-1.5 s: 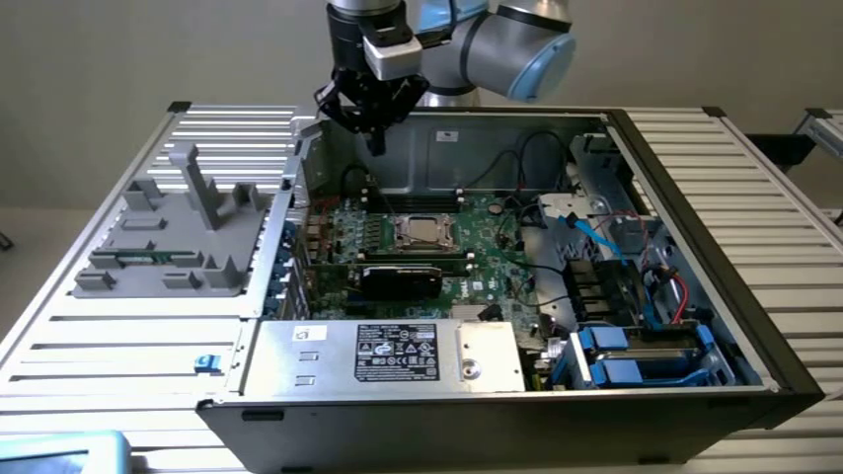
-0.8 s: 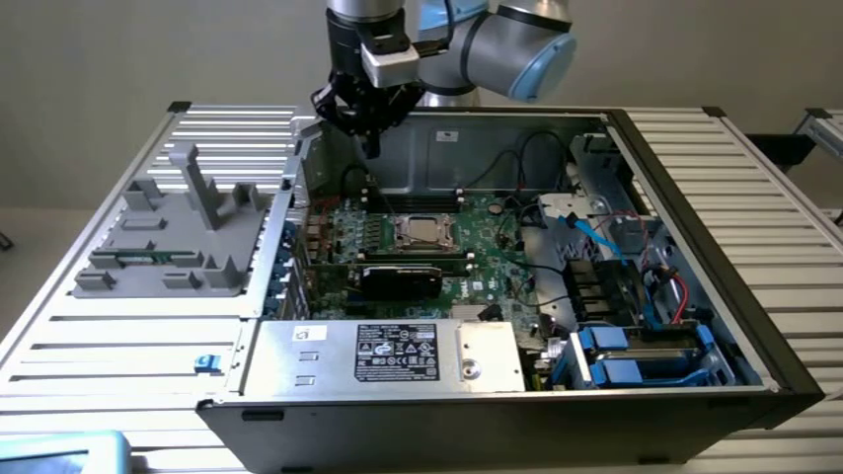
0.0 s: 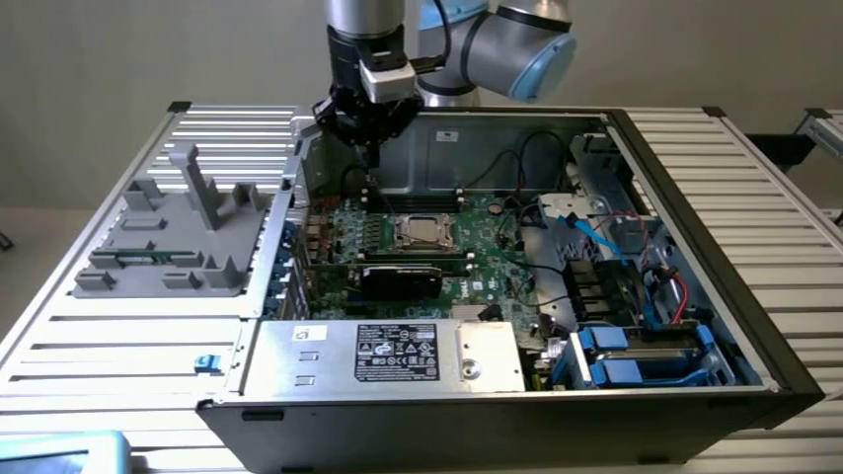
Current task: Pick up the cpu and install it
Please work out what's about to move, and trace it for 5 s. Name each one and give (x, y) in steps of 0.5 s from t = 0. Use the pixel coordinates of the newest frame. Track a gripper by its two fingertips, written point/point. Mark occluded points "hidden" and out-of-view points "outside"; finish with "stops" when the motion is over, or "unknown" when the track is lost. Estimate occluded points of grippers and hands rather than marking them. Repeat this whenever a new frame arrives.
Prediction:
gripper: (373, 165)/(373, 165) (372, 169)/(373, 169) (371, 169)/(372, 169) (372, 171)/(372, 171) (372, 176)/(372, 176) (371, 178)/(372, 178) (370, 178)/(370, 178) (370, 180)/(370, 180) stops

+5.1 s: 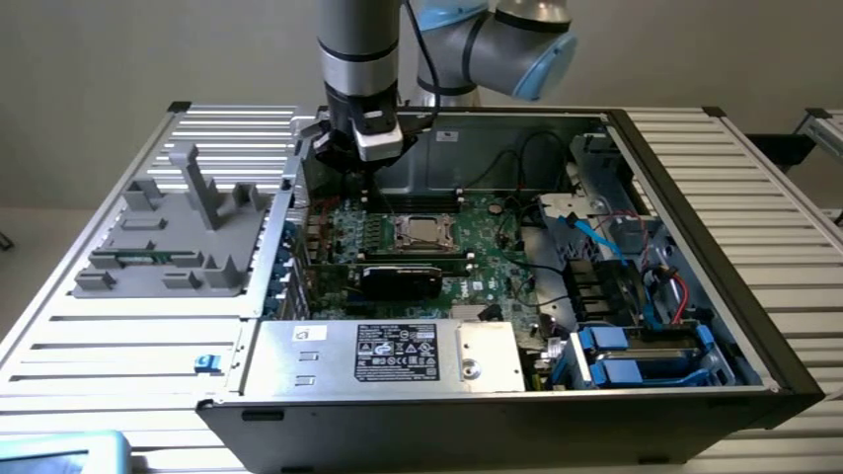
thin metal CPU socket lever: (385, 199) (385, 199) (385, 198) (387, 198) (391, 197) (397, 196) (404, 198) stops
gripper: (368, 185)/(368, 185) (368, 186)/(368, 186) (368, 187)/(368, 187) (372, 186)/(372, 186) (379, 185)/(379, 185) (388, 183)/(388, 183) (394, 183)/(395, 183) stops

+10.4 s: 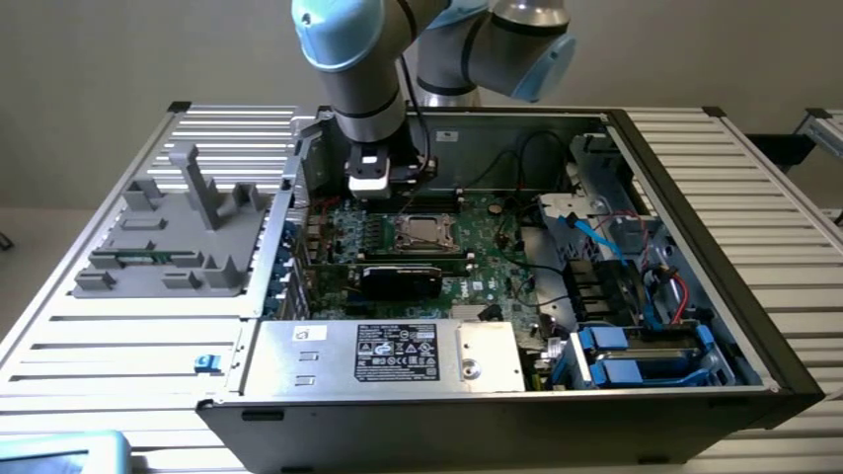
thin metal CPU socket lever: (410, 199) (412, 200) (414, 202) (416, 203) (417, 205) stops

